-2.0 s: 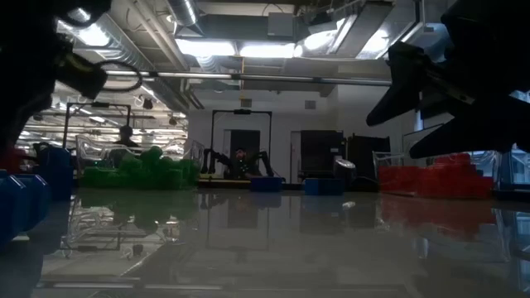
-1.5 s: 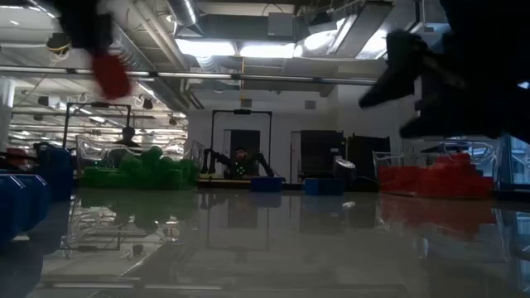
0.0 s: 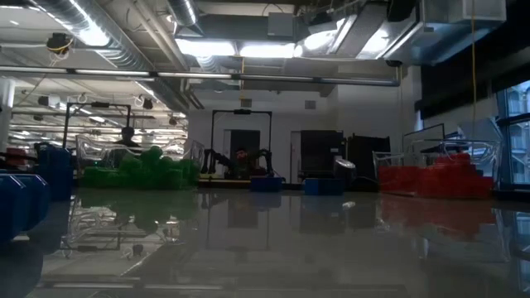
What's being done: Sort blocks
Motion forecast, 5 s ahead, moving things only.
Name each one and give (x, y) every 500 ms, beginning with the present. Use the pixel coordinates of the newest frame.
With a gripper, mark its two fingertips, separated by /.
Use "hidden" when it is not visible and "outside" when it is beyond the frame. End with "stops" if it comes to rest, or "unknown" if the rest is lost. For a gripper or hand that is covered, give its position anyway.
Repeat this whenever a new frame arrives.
red block: hidden hidden hidden hidden hidden (356, 71) (387, 119) (393, 149) (392, 168) stops
robot's left gripper: outside outside outside outside outside (253, 15)/(256, 5) (249, 35)/(251, 28) stops
robot's right gripper: outside outside outside outside outside (351, 57)/(348, 46) (388, 128)/(386, 121) (404, 141)/(403, 135) (404, 141)/(401, 128) (345, 118)/(337, 105) (348, 169)/(334, 148)

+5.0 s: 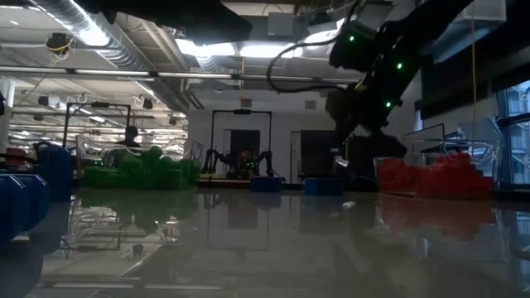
blue block: (323, 186) (323, 186) (320, 185) (314, 175) (309, 143) (305, 102) (301, 81) (298, 74) (295, 69) hidden hidden
robot's left gripper: (248, 36)/(251, 29) (248, 36)/(251, 29) (248, 35)/(251, 28) (248, 35)/(251, 28) (249, 33)/(250, 26) (267, 41)/(267, 43) (289, 48)/(290, 52) (293, 56)/(296, 62) (295, 55)/(296, 59) (285, 3)/(287, 2) outside
robot's right gripper: (348, 169)/(334, 148) (340, 190)/(328, 166) (332, 183)/(326, 170) (325, 178)/(325, 177) (323, 119)/(323, 119) (314, 89)/(314, 89) (308, 81)/(308, 81) (304, 74)/(304, 74) (302, 70)/(302, 70) (361, 46)/(350, 46) (387, 113)/(370, 105)

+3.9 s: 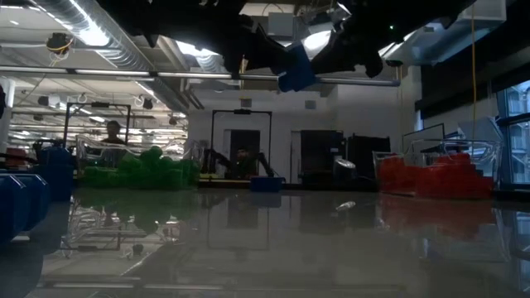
blue block: (54, 174) (54, 174) (54, 174) (54, 174) (54, 174) (54, 174) (53, 174) (53, 174) (52, 175) (51, 174) (66, 137)
robot's left gripper: (295, 56)/(296, 60) (290, 20)/(291, 21) outside outside outside outside (81, 88)/(92, 79) (68, 144)/(78, 144) (64, 169)/(70, 169) (59, 179)/(61, 181) (73, 163)/(74, 162)
robot's right gripper: (302, 71)/(302, 71) (346, 51)/(338, 49) (384, 101)/(368, 94) (388, 135)/(370, 124) (381, 136)/(364, 122) (381, 135)/(364, 122) (380, 134)/(364, 122) (382, 145)/(365, 132) stops

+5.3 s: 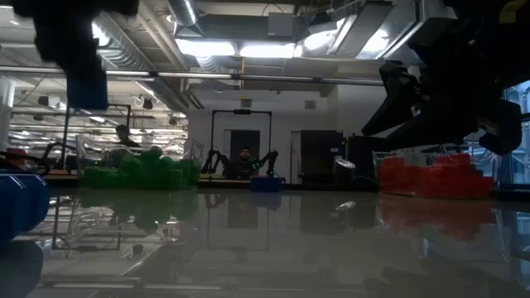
robot's left gripper: (99, 98)/(98, 89) outside outside outside outside outside outside outside outside outside outside

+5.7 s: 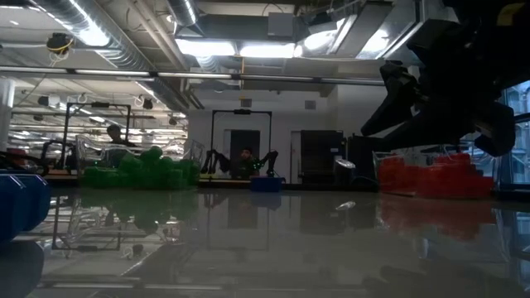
blue block: (8, 189) (8, 189) (8, 189) (8, 189) (8, 189) (8, 189) (12, 179) (24, 118) (18, 37) hidden hidden
robot's left gripper: outside (40, 96)/(51, 99) outside/(0, 154) outside/(6, 163) outside outside outside (23, 116)/(23, 116) outside outside outside

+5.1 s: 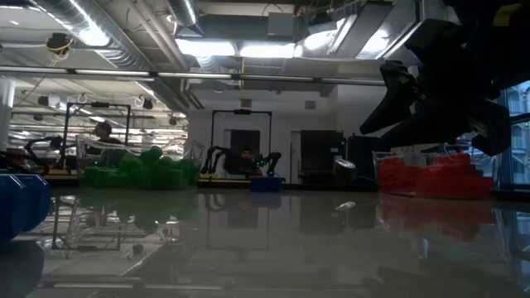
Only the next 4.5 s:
blue block: (267, 184) (267, 184) (267, 184) (267, 184) (267, 184) (267, 184) (267, 179) (261, 176) (245, 150) (214, 105)
robot's left gripper: outside (177, 40)/(171, 41) (226, 96)/(221, 95) (248, 55)/(246, 52) (230, 77)/(229, 74) (234, 71)/(233, 68) (234, 71)/(233, 68) (234, 71)/(233, 68) (231, 57)/(230, 53) (208, 22)/(207, 12)
robot's right gripper: (374, 147)/(360, 133) (363, 133)/(352, 120) (326, 113)/(322, 104) (280, 138)/(280, 128) (269, 179)/(270, 167) (273, 181)/(275, 169) (278, 180)/(278, 178) (277, 180)/(277, 180) (262, 151)/(262, 151) (236, 123)/(236, 123)

